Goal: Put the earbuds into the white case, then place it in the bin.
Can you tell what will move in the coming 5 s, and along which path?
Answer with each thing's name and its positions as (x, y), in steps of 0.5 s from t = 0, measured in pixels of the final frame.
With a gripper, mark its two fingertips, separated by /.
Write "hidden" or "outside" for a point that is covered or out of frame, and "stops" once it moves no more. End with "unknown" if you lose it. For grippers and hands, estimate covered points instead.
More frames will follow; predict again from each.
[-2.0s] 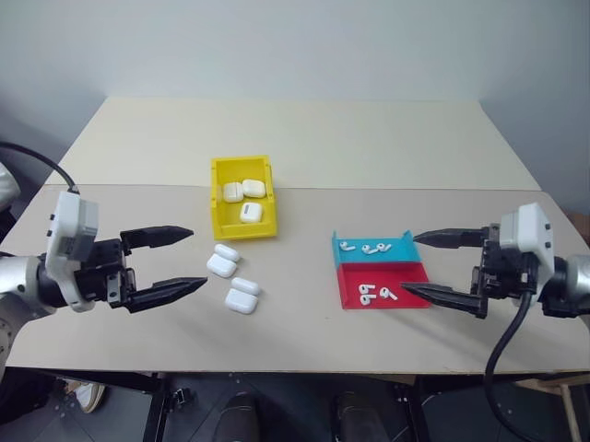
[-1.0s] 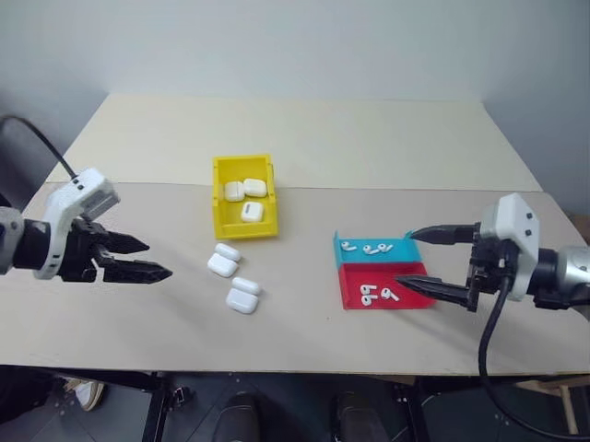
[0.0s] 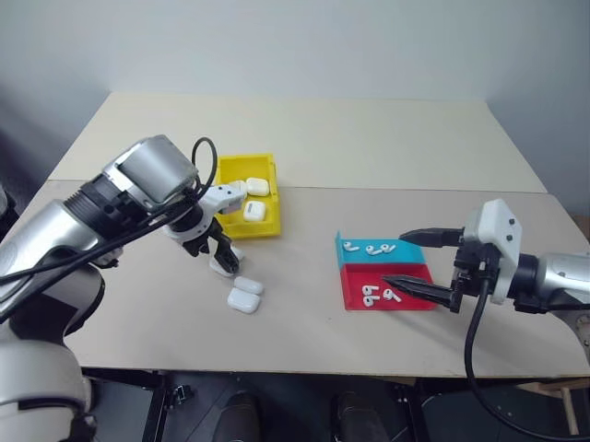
white earbud charging case: (225, 261) (225, 261) (225, 261) (227, 260) (218, 243) (234, 231) (279, 262) (294, 279) (316, 281) (325, 273) (328, 272)
left gripper: (213, 250)/(235, 271) (216, 252)/(238, 270) (217, 255)/(242, 275) (217, 255)/(239, 274) (210, 240)/(229, 260) (235, 224)/(249, 258) (285, 243)/(290, 295) (304, 257)/(303, 312) (323, 259)/(324, 315) (330, 250)/(336, 307) (332, 250)/(339, 307)
right gripper: (399, 237)/(381, 277) (397, 241)/(381, 283) (396, 242)/(380, 283) (397, 242)/(381, 284) (401, 239)/(385, 280) (405, 231)/(389, 271) (403, 241)/(393, 273) (398, 269)/(394, 288) (389, 279)/(383, 295) (386, 284)/(383, 296) (385, 287)/(383, 295)

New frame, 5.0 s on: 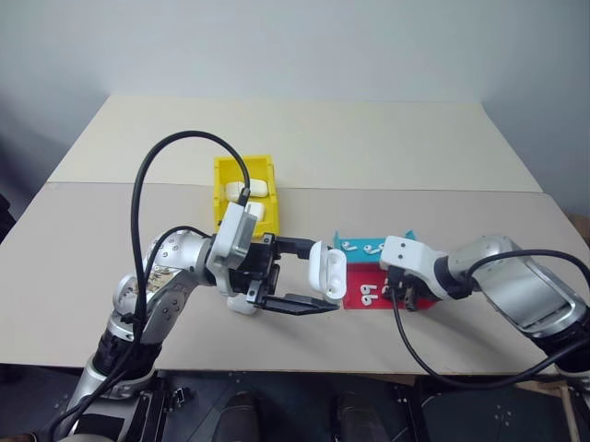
white earbud charging case: (328, 272) (338, 247) (346, 238) (345, 237) (344, 236) (344, 236) (340, 228) (330, 230) (324, 236) stops
white earbud: (390, 292) (414, 196) (378, 194) (362, 202) (347, 210) (348, 222) (346, 217) (336, 219) (331, 225) (328, 225) (325, 223)
left gripper: (332, 250)/(339, 307) (341, 227)/(350, 282) (348, 222)/(358, 271) (347, 221)/(357, 270) (347, 221)/(357, 269) (346, 221)/(354, 269) (342, 214)/(353, 260) (331, 216)/(341, 264) (327, 221)/(336, 268) (324, 221)/(335, 269) (323, 219)/(333, 267)
right gripper: (385, 287)/(383, 295) (412, 192)/(406, 201) (375, 187)/(368, 200) (360, 194)/(352, 208) (345, 201)/(336, 215) (352, 205)/(340, 235) (375, 187)/(360, 230) (391, 201)/(385, 235) (382, 227)/(384, 249) (375, 235)/(382, 257) (377, 236)/(383, 252)

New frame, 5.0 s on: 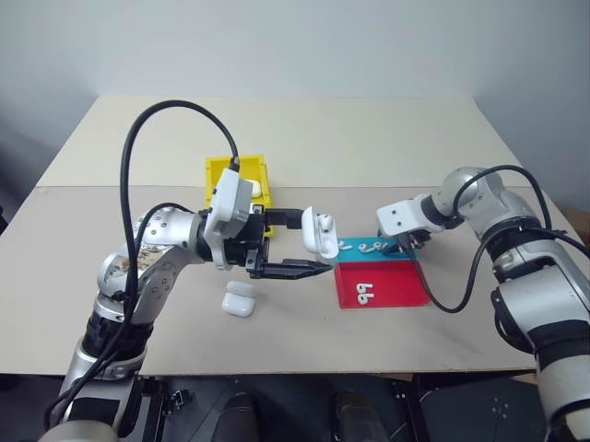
white earbud: (381, 246) (378, 245) (381, 245) (389, 247) (387, 247) (385, 248) (385, 248) (385, 248) (386, 245) (390, 234) (397, 218)
right gripper: (377, 236)/(383, 252) (377, 238)/(377, 249) (383, 241)/(380, 248) (390, 243)/(388, 251) (387, 242)/(386, 252) (385, 241)/(386, 253) (383, 238)/(388, 255) (379, 239)/(383, 254) (379, 237)/(383, 253) (385, 227)/(386, 241) (395, 214)/(393, 224)

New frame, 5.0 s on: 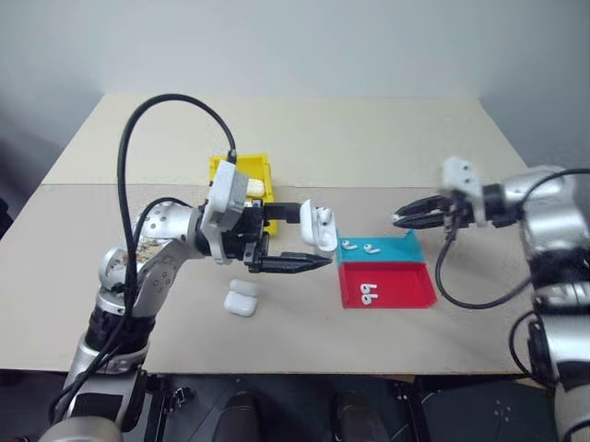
white earbud charging case: (319, 227) (334, 221) (346, 221) (345, 222) (343, 223) (346, 221) (350, 220) (355, 218) (338, 202) (315, 181) (292, 160)
white earbud: (324, 215) (340, 209) (352, 210) (352, 211) (351, 212) (353, 209) (357, 208) (361, 206) hidden hidden hidden
white earbud: (397, 218) (405, 178) (380, 199) (354, 225) (352, 228) (355, 227) (360, 226) (364, 225) hidden hidden hidden
left gripper: (322, 213)/(333, 261) (336, 207)/(347, 255) (348, 208)/(359, 257) (347, 209)/(358, 258) (346, 210)/(357, 259) (348, 207)/(359, 255) (352, 206)/(363, 253) (356, 204)/(367, 250) (337, 191)/(351, 230) (312, 173)/(329, 204) (287, 155)/(308, 178)
right gripper: (395, 214)/(393, 224) (403, 168)/(399, 182) (377, 185)/(374, 203) (353, 210)/(348, 229) (351, 215)/(346, 234) (352, 204)/(349, 224) (358, 188)/(355, 202) (363, 171)/(361, 180) (354, 190)/(354, 196) (366, 199)/(365, 205) (378, 208)/(376, 213)

